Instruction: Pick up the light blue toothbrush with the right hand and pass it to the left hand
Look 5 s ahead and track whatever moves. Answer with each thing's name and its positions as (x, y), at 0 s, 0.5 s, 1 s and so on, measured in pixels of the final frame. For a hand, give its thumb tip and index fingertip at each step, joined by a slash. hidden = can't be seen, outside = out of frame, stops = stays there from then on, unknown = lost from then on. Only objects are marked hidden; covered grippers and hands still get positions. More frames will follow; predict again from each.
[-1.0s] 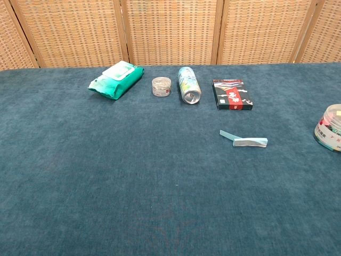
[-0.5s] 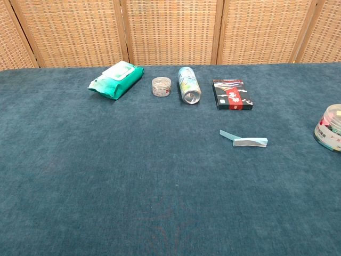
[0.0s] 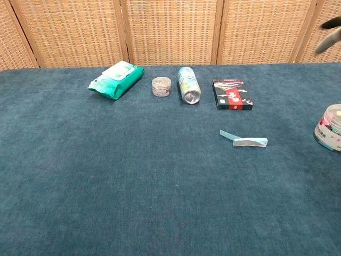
light blue and white strip pad: (250, 142) (250, 142) (250, 142) (250, 142) (251, 143) (249, 141) (241, 129) (227, 109) (217, 102) (214, 102) (213, 100)
thin light blue paper strip: (231, 137) (231, 137) (231, 137) (231, 137) (232, 137) (231, 136) (221, 125) (206, 106) (195, 98) (192, 98) (190, 95)
left robot hand: outside outside outside outside outside outside outside (111, 87)/(135, 42) (148, 103)/(165, 68) (172, 105)/(180, 85) (182, 105)/(188, 86)
right robot hand: (340, 71)/(316, 52) (281, 131)/(267, 109) (271, 140)/(260, 125) (264, 146)/(256, 134) (261, 147)/(256, 139) (258, 142)/(256, 137) (250, 129)/(247, 124) (237, 108)/(233, 103) (227, 102)/(223, 98) (224, 101)/(220, 97) (222, 101)/(220, 96)

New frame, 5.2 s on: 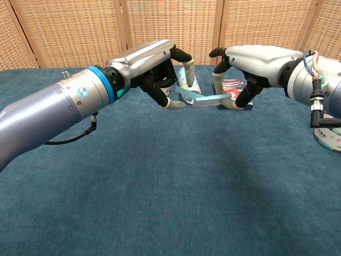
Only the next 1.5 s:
light blue and white strip pad: (212, 100) (214, 99) (217, 97) (238, 98)
thin light blue paper strip: (190, 93) (192, 92) (193, 92) (130, 86)
left robot hand: (185, 105)/(190, 85) (189, 94)/(191, 88) (190, 92)/(191, 88) (127, 85)/(128, 82)
right robot hand: (222, 101)/(220, 95) (224, 99)/(221, 94) (225, 98)/(223, 92) (248, 98)/(246, 93)

